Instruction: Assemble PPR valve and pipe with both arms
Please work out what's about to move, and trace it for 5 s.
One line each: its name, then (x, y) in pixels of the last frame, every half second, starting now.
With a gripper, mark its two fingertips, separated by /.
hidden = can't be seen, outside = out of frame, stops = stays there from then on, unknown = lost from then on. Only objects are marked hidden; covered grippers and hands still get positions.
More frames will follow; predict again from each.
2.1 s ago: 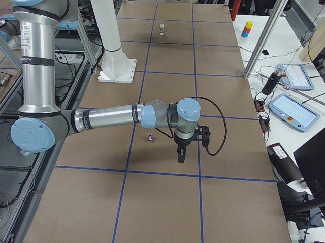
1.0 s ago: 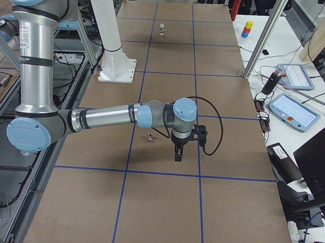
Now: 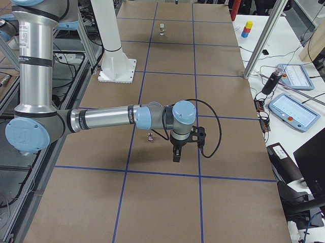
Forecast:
white PPR valve: (162, 29) (162, 29) (162, 29) (162, 29) (162, 29) (162, 29) (162, 29) (163, 31) (167, 36) (172, 43) (179, 53)
robot's left gripper: (176, 3)/(176, 5) (174, 15)/(174, 18) (168, 22)/(168, 27) (164, 22)/(164, 26) (162, 23)/(161, 28) (161, 25)/(161, 29) (161, 27)/(161, 28) (162, 27)/(161, 29) (167, 30)/(167, 32) (173, 41)/(173, 43) (183, 55)/(184, 57)
robot's right gripper: (177, 142)/(176, 159) (175, 139)/(174, 156) (175, 138)/(174, 154) (174, 136)/(174, 153) (175, 136)/(176, 153) stops

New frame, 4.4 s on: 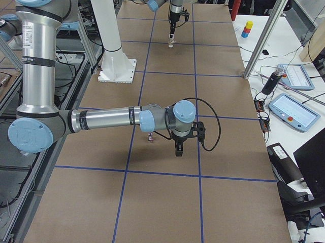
white PPR valve: (171, 41) (178, 51) (184, 61) (187, 66) (187, 67) (186, 68) stops
robot's left gripper: (171, 38)/(171, 40) (182, 52)/(182, 55) (187, 60)/(187, 62) (186, 62)/(186, 65) (185, 63)/(186, 66) (185, 63)/(186, 66) stops

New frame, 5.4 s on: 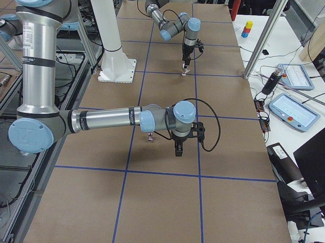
small metal pipe fitting: (150, 137) (150, 137) (150, 137) (150, 137) (150, 137) (150, 137) (150, 137) (150, 137) (151, 137) (151, 135) (166, 117)
robot's left gripper: (183, 62)/(184, 69) (178, 49)/(179, 55) (175, 33)/(174, 39) (173, 24)/(172, 29) stops
robot's right gripper: (177, 137)/(177, 153) (177, 129)/(177, 144) (171, 120)/(171, 134) (162, 118)/(159, 131) (156, 123)/(153, 134) (154, 127)/(151, 138) (153, 129)/(150, 140) (152, 131)/(149, 139) (151, 133)/(149, 138) (151, 132)/(150, 136) (164, 119)/(163, 122)

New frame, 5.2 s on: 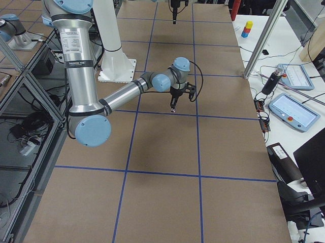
small metal pipe fitting: (173, 108) (181, 83) (183, 74) (185, 65) (186, 61) stops
robot's left gripper: (174, 20)/(174, 25) (178, 15)/(176, 19) (180, 11)/(179, 16) stops
robot's right gripper: (173, 106)/(172, 109) (182, 81)/(181, 83) (186, 64)/(185, 66) (189, 58)/(187, 60) (187, 58)/(186, 60) stops

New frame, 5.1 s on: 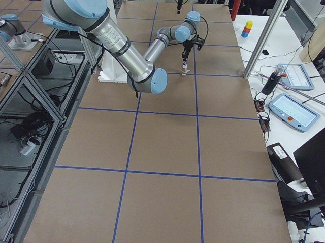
robot's right gripper: (186, 59)/(184, 61) (186, 60)/(184, 62) (185, 60)/(184, 62) (185, 60)/(184, 63) (185, 61)/(184, 63) (185, 61)/(184, 63) (185, 61)/(184, 63) (185, 61)/(184, 64) (187, 58)/(182, 64) (186, 57)/(182, 65) (181, 74)/(178, 83)

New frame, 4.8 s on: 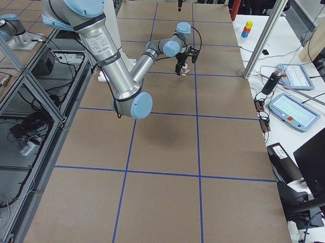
robot's left gripper: (180, 8)/(178, 13) (181, 3)/(179, 7) outside/(179, 2) outside/(178, 2) outside outside stops
robot's right gripper: (183, 66)/(179, 75) (182, 89)/(179, 99) (181, 112)/(180, 125) (178, 124)/(178, 139) (178, 127)/(177, 142) (178, 129)/(177, 144) (178, 129)/(178, 145) (179, 132)/(179, 147) stops

